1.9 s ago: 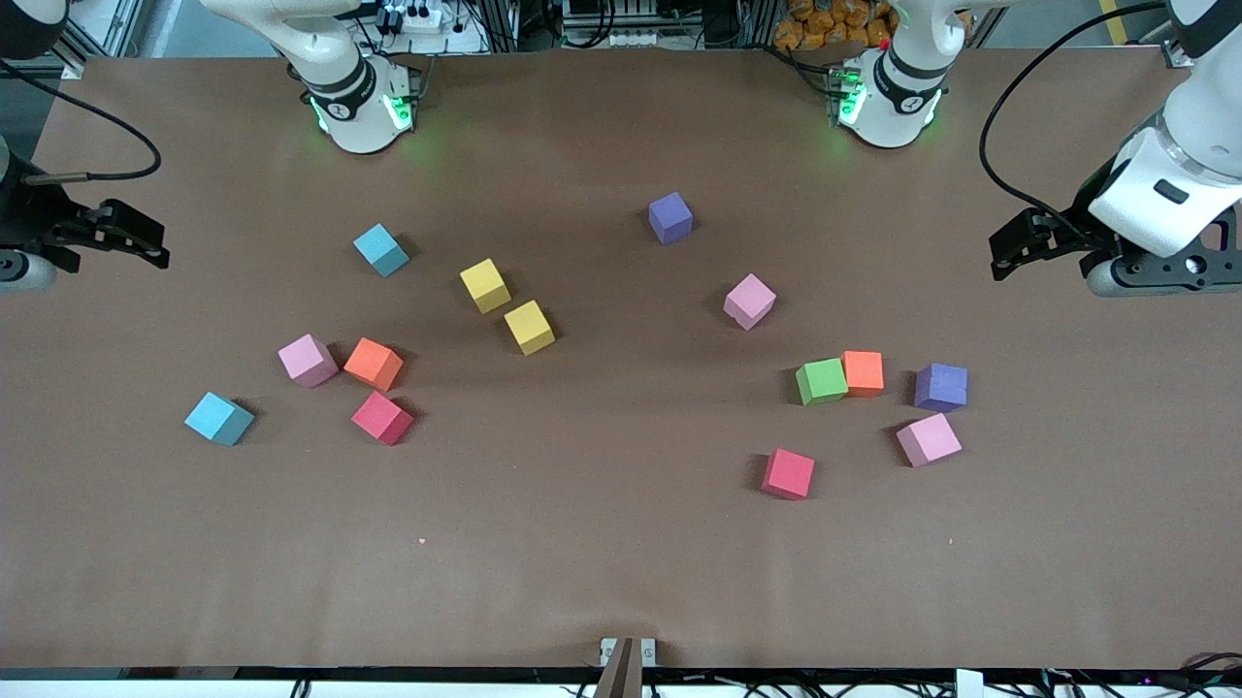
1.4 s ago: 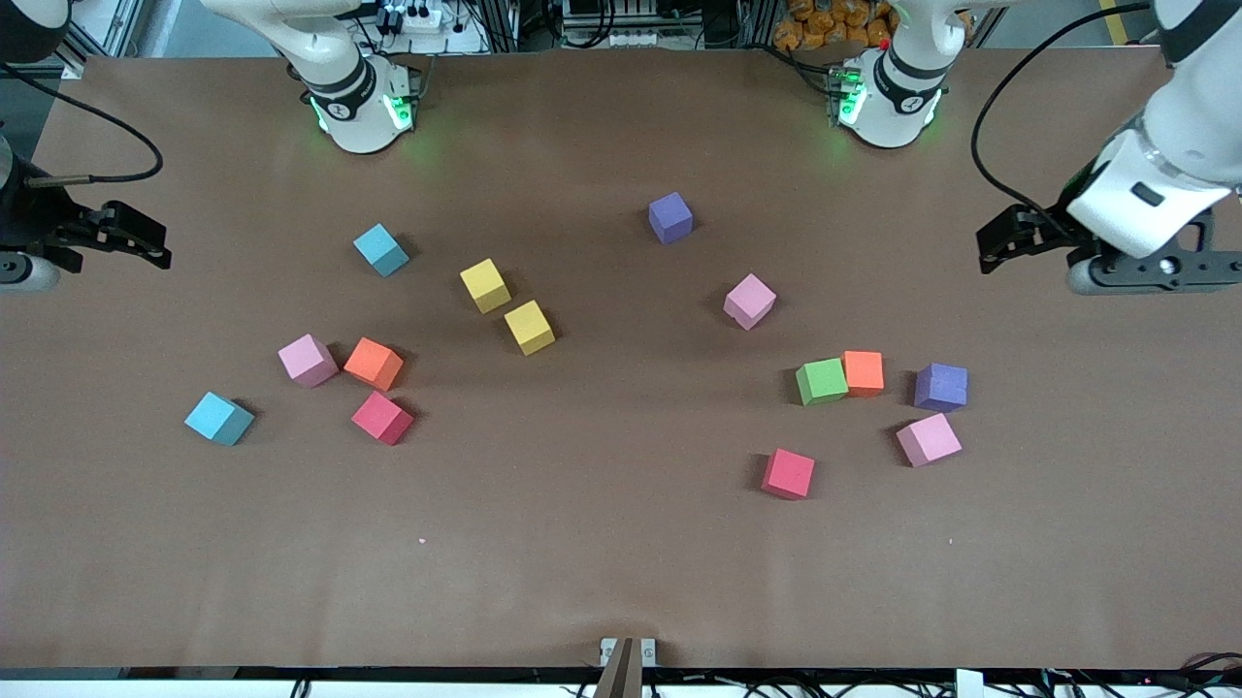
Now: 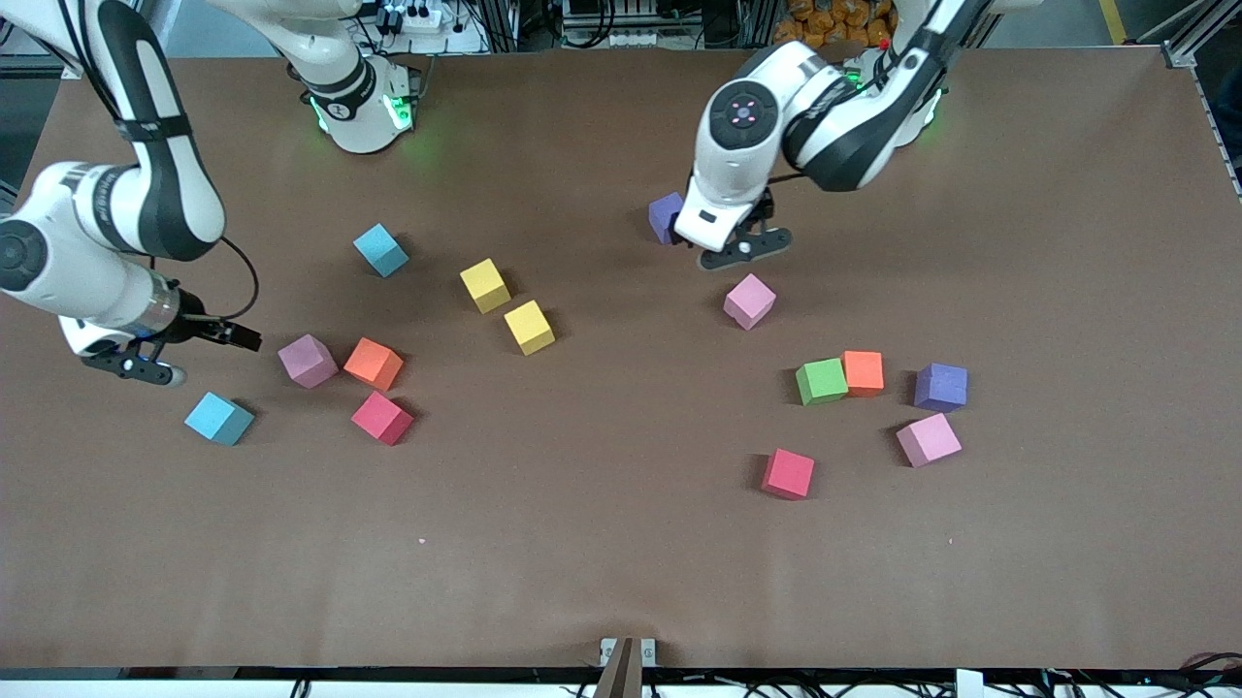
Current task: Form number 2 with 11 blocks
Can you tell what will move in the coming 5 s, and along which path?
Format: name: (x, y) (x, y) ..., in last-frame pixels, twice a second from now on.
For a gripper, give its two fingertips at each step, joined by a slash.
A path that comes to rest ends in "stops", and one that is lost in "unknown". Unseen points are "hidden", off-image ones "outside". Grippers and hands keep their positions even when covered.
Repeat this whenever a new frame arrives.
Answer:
purple block: (670, 217) hidden hidden hidden hidden hidden hidden hidden hidden (617, 221) (617, 221)
pink block: (307, 359) (307, 359) (307, 359) (309, 359) (311, 359) (312, 359) (312, 358) (310, 357) (310, 357) (310, 357) (348, 343)
robot's left gripper: (689, 243)/(741, 227) (652, 239)/(698, 219) (656, 236)/(700, 217) (653, 233)/(697, 215) (652, 226)/(693, 210) (652, 223)/(678, 220) (615, 225)/(641, 223) (600, 221)/(627, 220) (600, 230)/(648, 231) (638, 273)/(690, 267) (717, 311)/(767, 294)
robot's right gripper: (204, 332)/(255, 346) (239, 336)/(270, 371) (268, 341)/(284, 383) (300, 342)/(315, 384) (311, 342)/(327, 383) (303, 337)/(319, 379) (306, 337)/(324, 378) (295, 335)/(313, 377) (296, 334)/(311, 378) (303, 339)/(313, 375) (305, 339)/(313, 368)

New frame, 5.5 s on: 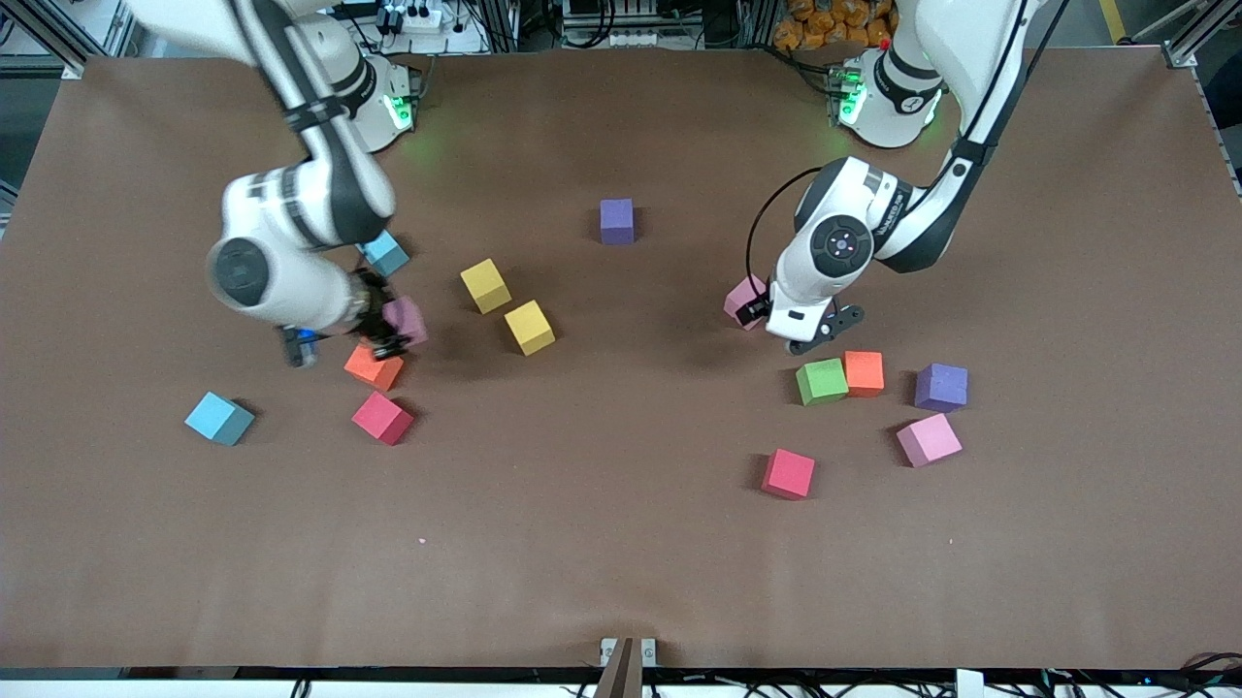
pink block: (402, 322) (495, 275) (542, 211) (564, 206) (575, 214) (582, 217) stops
pink block: (749, 301) (749, 301) (749, 301) (749, 301) (737, 298) (697, 278) (680, 263) (671, 249) (662, 235) (657, 227) (655, 224)
robot's left gripper: (751, 317)/(793, 292) (754, 322)/(790, 289) (741, 321)/(774, 287) (740, 318)/(764, 294) (733, 315)/(751, 291) (697, 296)/(705, 267) (684, 280)/(683, 249) (678, 267)/(675, 236) (663, 248)/(661, 218) stops
robot's right gripper: (399, 308)/(408, 339) (491, 264)/(499, 294) (536, 201)/(545, 231) (570, 180)/(576, 208) (570, 200)/(574, 227) (579, 205)/(582, 232) (579, 211)/(580, 238) (581, 215)/(581, 242) (587, 209)/(587, 236) (587, 197)/(586, 239) (591, 196)/(590, 239)

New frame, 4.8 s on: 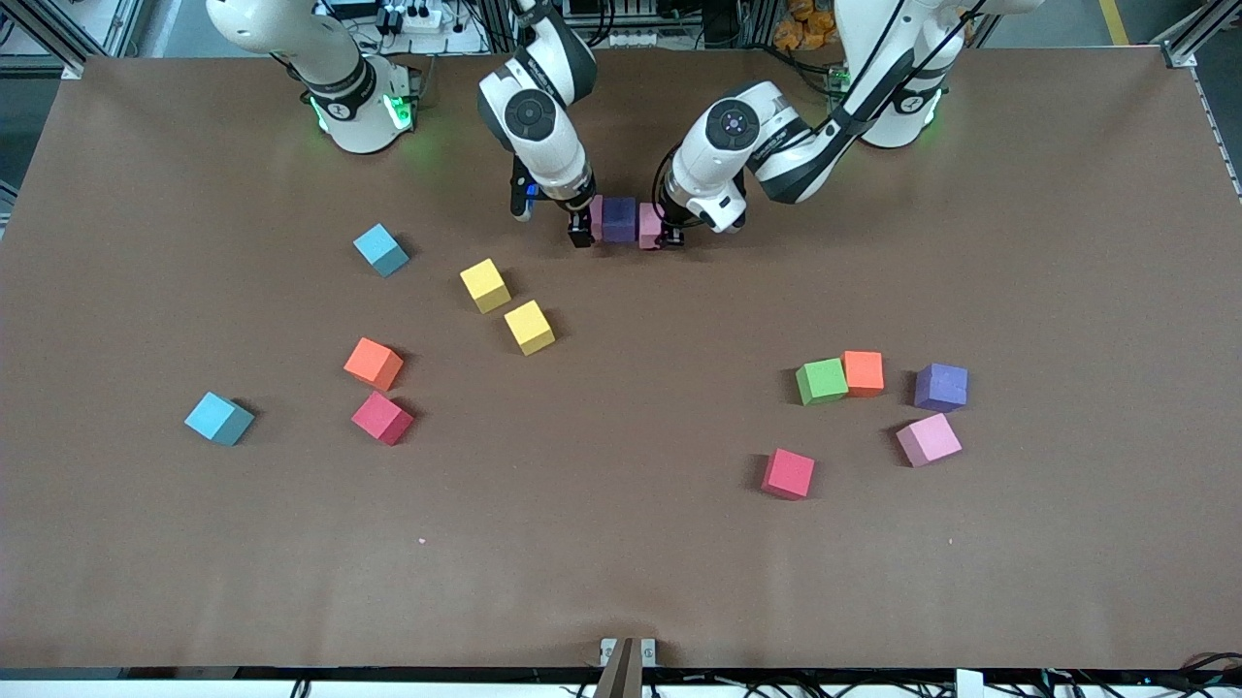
yellow block: (528, 326) (528, 326) (528, 326) (528, 326) (528, 326) (528, 326) (528, 327) (530, 329) (555, 324) hidden hidden
robot's left gripper: (659, 242)/(658, 213) (656, 241)/(655, 212) (656, 238)/(656, 209) (657, 237)/(656, 209) (652, 243)/(652, 203) (630, 241)/(634, 194) (682, 286)/(707, 242) (800, 365)/(842, 332) (870, 414)/(925, 400) (903, 444)/(959, 439) (911, 454)/(965, 447)
robot's right gripper: (590, 197)/(589, 240) (580, 198)/(579, 244) (538, 221)/(539, 271) (478, 265)/(492, 314) (464, 288)/(490, 330) (499, 304)/(531, 340) (515, 307)/(546, 341) (514, 311)/(544, 345) (534, 315)/(557, 335) (595, 292)/(625, 298) (637, 267)/(667, 265)

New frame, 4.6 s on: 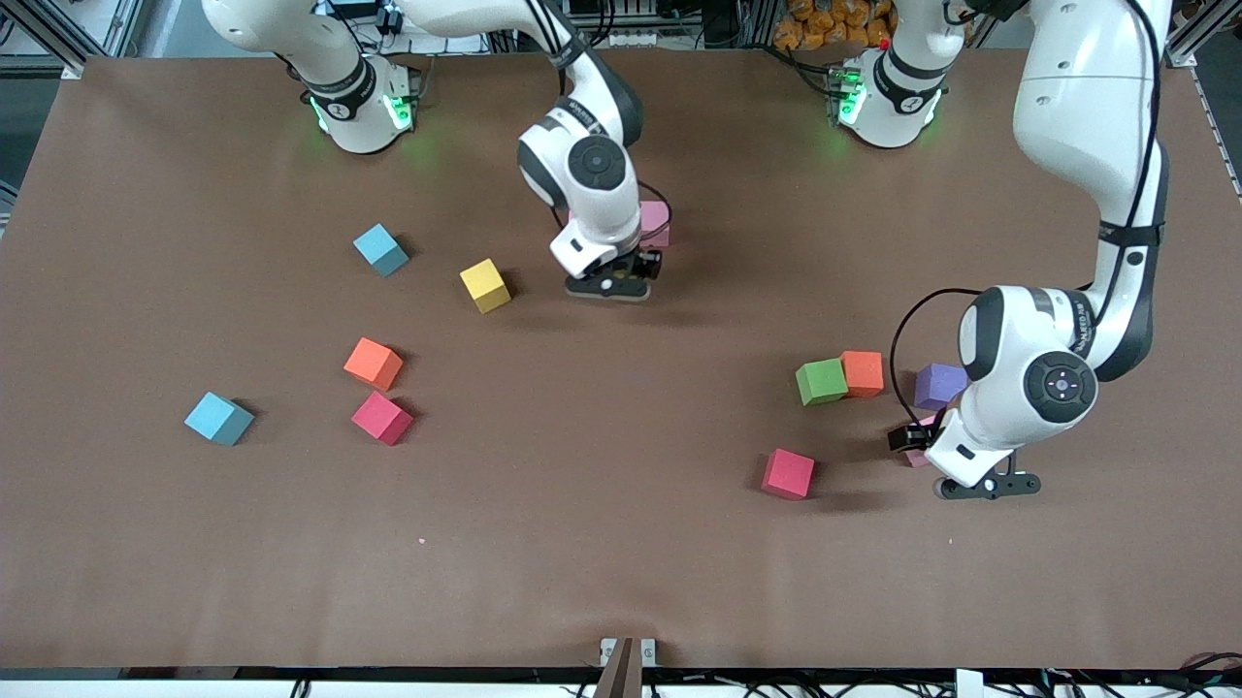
pink block: (928, 440) (928, 440) (928, 440) (923, 442) (890, 437) (823, 420) (749, 390) hidden hidden (656, 291) (655, 290)
robot's left gripper: (901, 449)/(958, 444) (916, 454)/(971, 447) (913, 453)/(966, 442) (916, 449)/(948, 442) (881, 456)/(914, 452) (822, 436)/(856, 428) (730, 396)/(762, 385) (678, 355)/(709, 343) (644, 312)/(674, 305) (635, 300)/(665, 296) (643, 291)/(673, 288)
robot's right gripper: (608, 280)/(639, 281) (639, 268)/(668, 267) (637, 260)/(667, 257) (638, 256)/(668, 253) (628, 253)/(676, 249) (553, 284)/(608, 284) (470, 308)/(524, 297) (447, 303)/(496, 284) (450, 303)/(497, 284) (461, 294)/(505, 274) (467, 290)/(511, 270)

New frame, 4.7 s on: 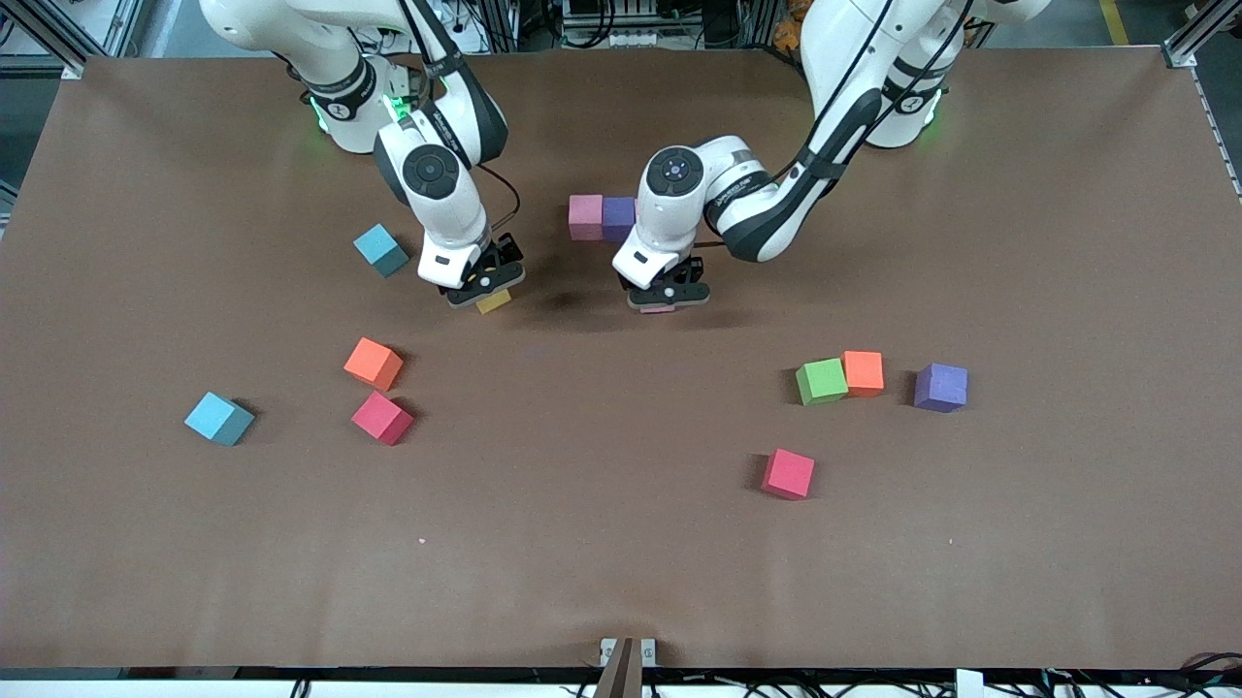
yellow block: (487, 287) (490, 288) (492, 289) (493, 293) (493, 300) (506, 301) (556, 294) (597, 282) (607, 278) stops
robot's left gripper: (640, 294)/(670, 291) (644, 290)/(673, 287) (642, 288)/(671, 286) (640, 288)/(670, 286) (636, 288)/(672, 286) (625, 315)/(675, 311) (703, 382)/(755, 372) (782, 432)/(836, 423) (808, 444)/(865, 454) (784, 457)/(839, 468) (781, 465)/(836, 474)
robot's right gripper: (462, 292)/(507, 272) (467, 290)/(510, 269) (473, 289)/(502, 274) (477, 297)/(502, 279) (477, 308)/(498, 286) (482, 312)/(497, 287) (551, 306)/(558, 279) (591, 294)/(594, 268) (603, 290)/(605, 264) (607, 290)/(609, 265) (613, 295)/(615, 270)

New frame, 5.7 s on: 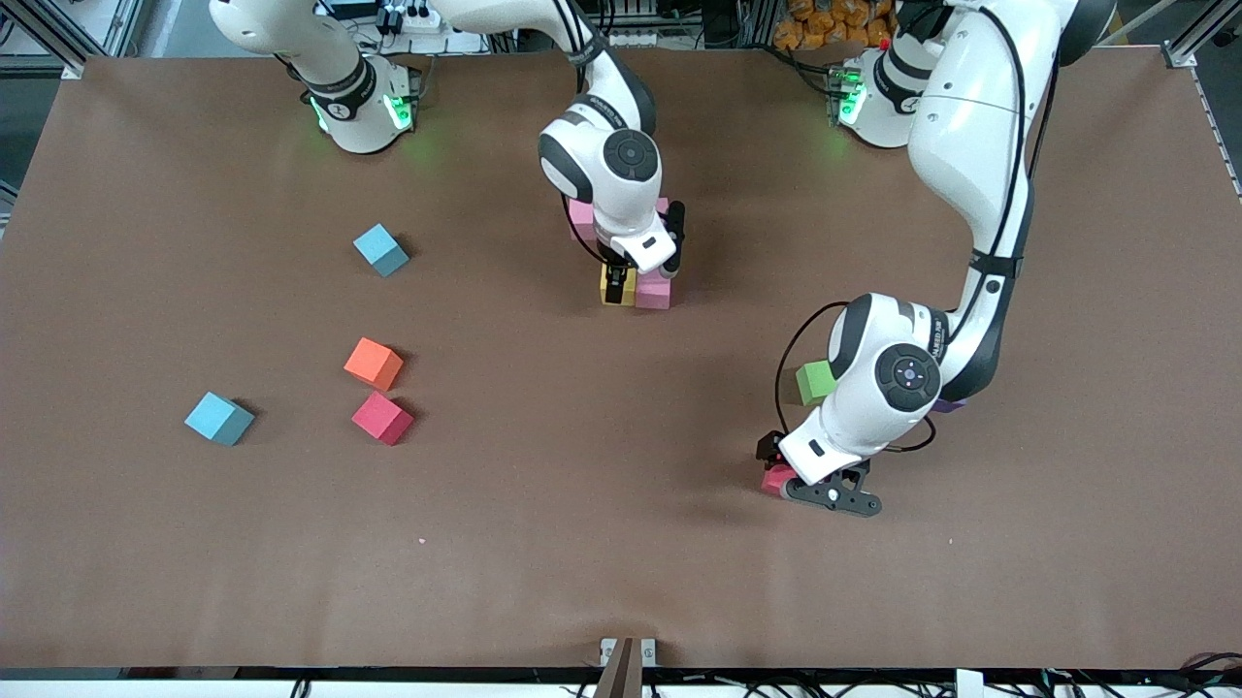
red block: (788, 473) (788, 473) (779, 472) (724, 443) (670, 413) (629, 372) (591, 329) (553, 286) (559, 279) (569, 276) (578, 273)
robot's left gripper: (768, 467)/(823, 479) (760, 471)/(813, 485) (763, 474)/(796, 483) (717, 462)/(751, 462) (655, 424)/(688, 415) (600, 377)/(626, 357) (572, 343)/(582, 313) (553, 297)/(554, 266) (577, 282)/(578, 253) stops
robot's right gripper: (613, 297)/(618, 252) (553, 317)/(575, 271) (364, 395)/(411, 359) (261, 402)/(316, 378) (285, 382)/(338, 376) (319, 364)/(366, 381) (345, 359)/(383, 383) (356, 355)/(395, 378) (357, 353)/(396, 376) (357, 350)/(396, 372) (355, 346)/(396, 366)

